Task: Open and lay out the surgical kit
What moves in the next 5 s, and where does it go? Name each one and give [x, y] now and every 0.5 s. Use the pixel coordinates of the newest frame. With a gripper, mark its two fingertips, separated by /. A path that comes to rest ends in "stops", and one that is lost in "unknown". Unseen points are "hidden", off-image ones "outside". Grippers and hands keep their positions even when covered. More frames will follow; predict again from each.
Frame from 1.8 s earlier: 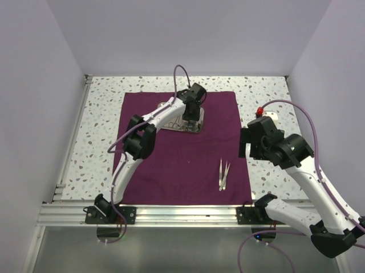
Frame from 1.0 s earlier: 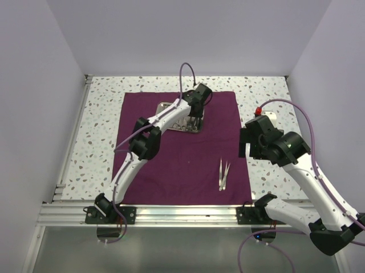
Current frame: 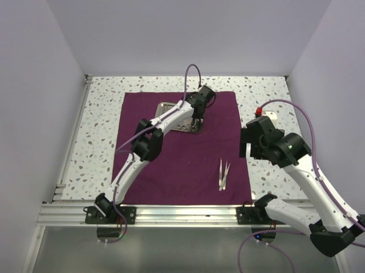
straight steel scissors: [193, 119] [191, 120] [188, 122] [187, 125] [186, 126] [186, 126] [186, 126] [182, 133] [182, 155] [185, 167] [185, 167]
robot's left gripper: [194, 119]/[195, 119] [197, 118]/[197, 118] [194, 119]/[194, 119] [187, 128]/[188, 128] [188, 124]/[196, 125] [188, 124]/[194, 126] [191, 125]/[191, 125] [185, 120]/[185, 120] [184, 156]/[184, 156] [181, 155]/[192, 155] [169, 116]/[177, 116]

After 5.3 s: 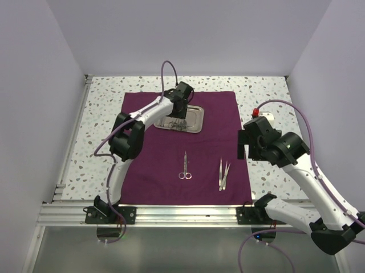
ring-handled steel forceps: [176, 119] [176, 119] [176, 119] [176, 119] [176, 118] [173, 116] [174, 127] [182, 165] stops
robot's left gripper: [173, 116]/[180, 117] [176, 108]/[183, 109] [177, 107]/[182, 108] [180, 108]/[180, 108] [181, 107]/[181, 107] [178, 91]/[178, 91] [175, 126]/[175, 126] [181, 148]/[188, 148] [192, 120]/[201, 119] [192, 124]/[198, 122] [195, 120]/[200, 119]
robot's right gripper: [242, 153]/[266, 153] [243, 152]/[267, 152] [243, 151]/[267, 151] [242, 150]/[266, 150] [242, 151]/[265, 150] [240, 150]/[264, 150] [234, 151]/[257, 150] [232, 151]/[254, 149] [232, 150]/[255, 149] [246, 154]/[270, 154] [249, 154]/[273, 155]

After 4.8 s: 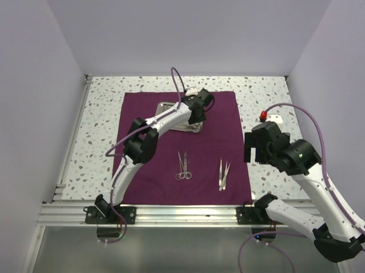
steel surgical scissors: [190, 118] [190, 120] [189, 123] [189, 123] [189, 123] [188, 124] [184, 125] hidden [182, 138] [181, 139] [178, 141]
robot's left gripper: [194, 122]/[199, 120] [196, 121]/[201, 119] [195, 120]/[198, 119] [195, 120]/[196, 120] [196, 122]/[196, 122] [190, 126]/[190, 126] [184, 125]/[184, 125] [179, 157]/[179, 158] [170, 136]/[182, 138] [175, 134]/[179, 135] [178, 136]/[178, 136]
robot's right gripper: [248, 154]/[273, 155] [249, 154]/[273, 154] [248, 154]/[273, 153] [248, 153]/[272, 151] [247, 151]/[271, 149] [245, 150]/[269, 149] [242, 152]/[266, 150] [238, 156]/[261, 154] [234, 156]/[257, 155] [239, 155]/[262, 154] [238, 154]/[261, 153]

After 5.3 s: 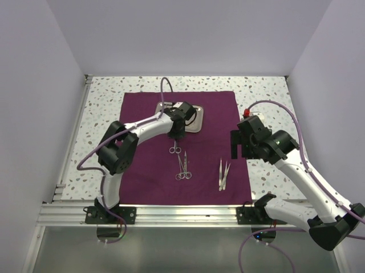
steel surgical scissors: [176, 142] [182, 159] [182, 168] stops
steel scalpel handle: [164, 115] [164, 115] [164, 115] [164, 115] [164, 115] [164, 115] [164, 115] [164, 115] [164, 113] [163, 111] [146, 152]
robot's left gripper: [177, 138]/[177, 138] [186, 156]/[186, 156] [183, 151]/[191, 151] [173, 110]/[181, 111] [169, 100]/[177, 101] [168, 102]/[176, 102] [165, 106]/[172, 106] [166, 106]/[168, 106] [168, 104]/[168, 104] [166, 91]/[166, 91] [149, 139]/[149, 139]
robot's right gripper: [235, 153]/[258, 152] [233, 156]/[256, 155] [235, 158]/[258, 157] [239, 159]/[263, 159] [241, 158]/[264, 159] [239, 156]/[262, 158] [238, 156]/[261, 157] [236, 155]/[259, 156] [234, 155]/[257, 156] [232, 155]/[254, 156] [229, 158]/[251, 159]

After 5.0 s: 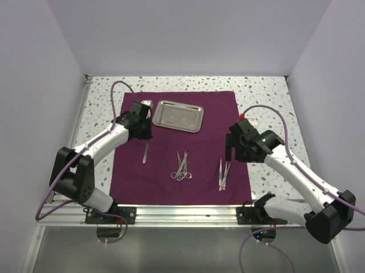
steel scalpel handle: [146, 151] [147, 164] stops
steel scalpel handle: [160, 114] [160, 114] [160, 114] [160, 114] [160, 114] [160, 114] [160, 114] [160, 114] [157, 123] [153, 140] [149, 158]
robot's left gripper: [150, 136]/[150, 136] [145, 140]/[152, 140] [160, 98]/[165, 98] [163, 99]/[167, 100] [161, 102]/[164, 102] [163, 105]/[164, 105] [162, 105]/[162, 105] [162, 105]/[162, 105] [162, 100]/[162, 100] [152, 121]/[152, 121] [151, 147]/[151, 147]
robot's right gripper: [230, 158]/[252, 159] [230, 159]/[251, 160] [234, 158]/[256, 159] [236, 158]/[259, 159] [236, 158]/[258, 158] [236, 158]/[258, 157] [237, 157]/[259, 156] [237, 156]/[259, 156] [235, 156]/[258, 156] [233, 158]/[255, 159] [228, 160]/[250, 161]

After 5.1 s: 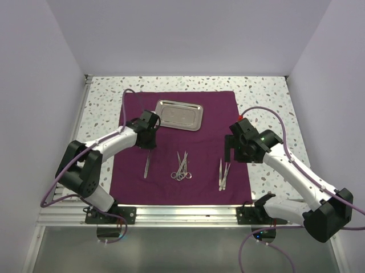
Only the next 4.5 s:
robot's left gripper: [150, 147]/[152, 147] [157, 119]/[163, 119] [165, 105]/[170, 105] [161, 105]/[166, 106] [160, 107]/[164, 108] [164, 106]/[167, 106] [162, 104]/[164, 104] [163, 105]/[164, 105] [163, 107]/[164, 107] [164, 109]/[164, 109]

